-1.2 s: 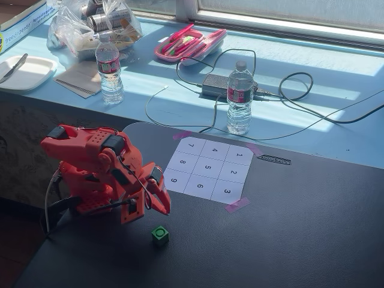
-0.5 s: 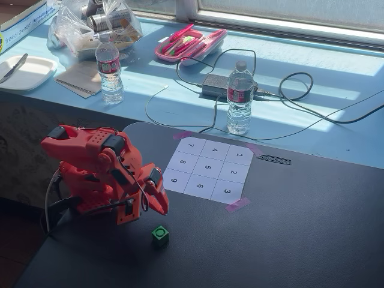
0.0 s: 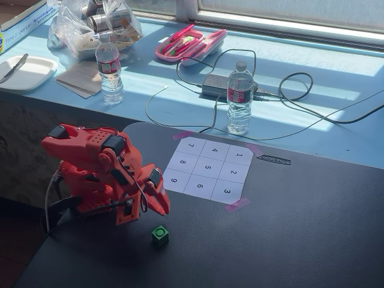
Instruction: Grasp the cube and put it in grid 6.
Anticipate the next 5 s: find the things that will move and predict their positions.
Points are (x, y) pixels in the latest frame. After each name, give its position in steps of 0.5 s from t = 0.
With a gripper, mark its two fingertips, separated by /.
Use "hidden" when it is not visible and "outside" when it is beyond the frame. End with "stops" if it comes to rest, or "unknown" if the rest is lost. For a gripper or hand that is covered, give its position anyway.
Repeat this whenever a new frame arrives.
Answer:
green cube: (160, 236) (160, 236) (160, 236) (160, 236) (160, 236) (159, 236) (169, 224) (191, 194) hidden hidden hidden
gripper: (169, 215)/(168, 215) (165, 219)/(158, 219) (162, 226)/(153, 222) (165, 231)/(155, 226) (160, 237)/(149, 230) (158, 241)/(153, 238) (170, 230)/(164, 227) (195, 200)/(187, 198) (208, 183)/(200, 182) (206, 176)/(199, 175) (207, 179)/(200, 179)

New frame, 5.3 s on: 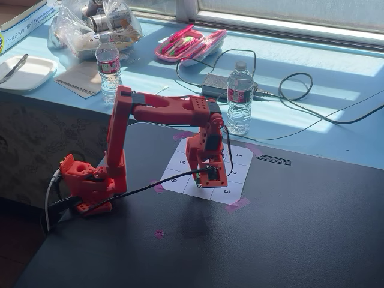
gripper: (203, 182)/(194, 181) (203, 178)/(185, 176) (214, 161)/(213, 161) (195, 175)/(195, 175) (177, 196)/(177, 196) (169, 205)/(169, 205) (170, 211)/(170, 211) (175, 211)/(175, 211) (178, 211)/(178, 211) (180, 208)/(180, 208) (181, 207)/(179, 208)

